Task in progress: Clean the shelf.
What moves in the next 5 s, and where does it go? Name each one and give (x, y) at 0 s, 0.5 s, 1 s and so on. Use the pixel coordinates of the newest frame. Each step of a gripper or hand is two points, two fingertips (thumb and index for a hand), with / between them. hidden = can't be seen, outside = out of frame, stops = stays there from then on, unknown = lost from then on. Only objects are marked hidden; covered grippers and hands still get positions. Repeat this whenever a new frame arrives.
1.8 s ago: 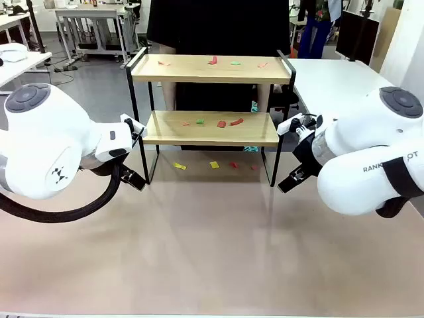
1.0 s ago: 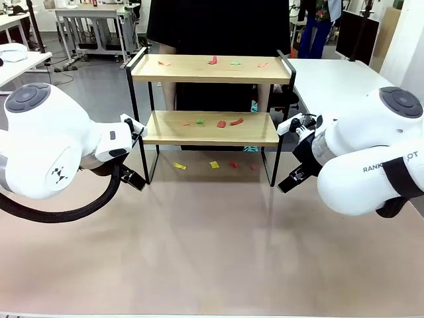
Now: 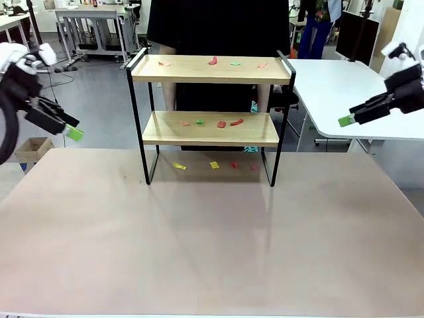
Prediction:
turquoise microfiber duster: (252, 131) (252, 131) (252, 131) (252, 131) (252, 131) (252, 131) (252, 131) (252, 131) (252, 131) (254, 126) (273, 111)
robot's left gripper: (81, 137)/(79, 124) (63, 134)/(71, 118) (64, 134)/(72, 118) (60, 133)/(67, 117) (51, 128)/(61, 110) (54, 134)/(64, 117) (57, 135)/(66, 119) (56, 129)/(65, 115) stops
robot's right gripper: (349, 114)/(339, 122) (341, 134)/(340, 143) (343, 124)/(342, 133) (360, 118)/(360, 123) (365, 116)/(367, 123) (367, 118)/(368, 130) (367, 119)/(368, 132) (368, 115)/(369, 129) stops

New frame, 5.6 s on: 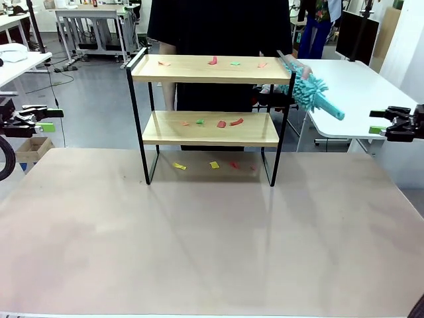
robot's right gripper: (368, 116)/(369, 129) (368, 116)/(369, 129) (368, 116)/(369, 129) (383, 99)/(381, 110) (401, 54)/(391, 63) (387, 55)/(365, 62) (384, 64)/(362, 72) (381, 65)/(358, 72) (364, 74)/(336, 77) (355, 89)/(328, 92) (348, 103)/(321, 106)

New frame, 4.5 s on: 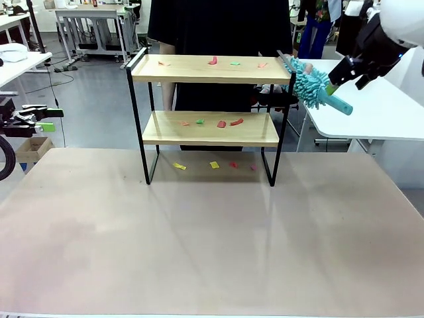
turquoise microfiber duster: (314, 85) (314, 85) (313, 84) (315, 83) (317, 83) (319, 84) (318, 85) (317, 87) (336, 107) (359, 132) (366, 166)
hand on the right: (306, 73)/(313, 77) (306, 72)/(313, 77) (306, 72)/(313, 76) (307, 71)/(315, 76) (313, 68)/(317, 73) (330, 62)/(321, 70) outside outside outside outside outside
robot's right gripper: (355, 89)/(328, 92) (348, 103)/(321, 106) (342, 109)/(322, 111) (339, 108)/(332, 109) (339, 107)/(335, 108) (340, 108)/(335, 108) (340, 109)/(335, 109) (340, 109)/(335, 109) (361, 110)/(356, 111) outside outside

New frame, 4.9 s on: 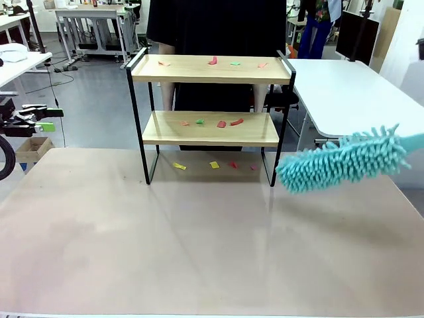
turquoise microfiber duster: (368, 157) (354, 203) (354, 205) (354, 204) (354, 204) (354, 204) (354, 204) (310, 189) (257, 177) (224, 172) (223, 174)
robot's right gripper: outside outside outside outside outside outside outside (400, 177)/(402, 180) (316, 175)/(314, 176) (262, 190)/(258, 191) (270, 187)/(266, 189)

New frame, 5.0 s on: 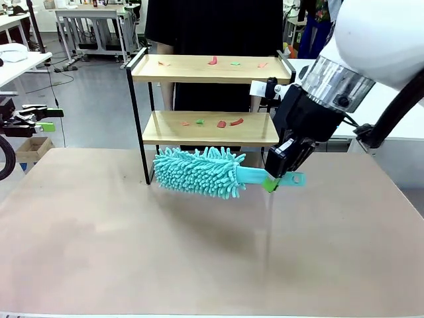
turquoise microfiber duster: (223, 174) (206, 179) (189, 184) (180, 175) (172, 167) (165, 165) (162, 169) (163, 171) (169, 173) (177, 176) (186, 178)
robot's right gripper: (270, 187)/(266, 189) (244, 193)/(239, 194) (214, 210)/(208, 210) (191, 197)/(185, 197) (181, 187)/(176, 187) (165, 187)/(160, 186) (158, 195)/(153, 195) (159, 197)/(154, 196) (168, 203)/(163, 203) (174, 205)/(169, 205) (185, 208)/(181, 208)

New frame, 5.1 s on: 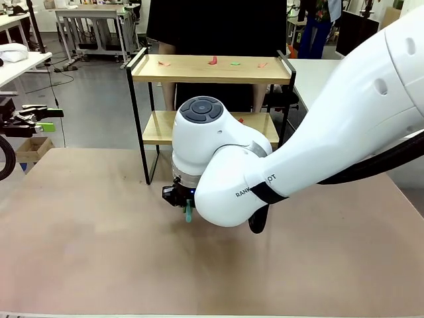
turquoise microfiber duster: (189, 178) (217, 181) (245, 184) (259, 185) (260, 186) (256, 180) (250, 172) (242, 169) (232, 176) (250, 191) (306, 209)
robot's right gripper: (189, 208)/(184, 208) (215, 211)/(211, 211) (249, 216)/(244, 215) (273, 221)/(267, 221) (272, 222)/(266, 222) (267, 214)/(262, 213) (260, 202)/(255, 202) (260, 191)/(256, 191) (272, 197)/(269, 198) (292, 210)/(291, 213) (374, 219)/(374, 223)

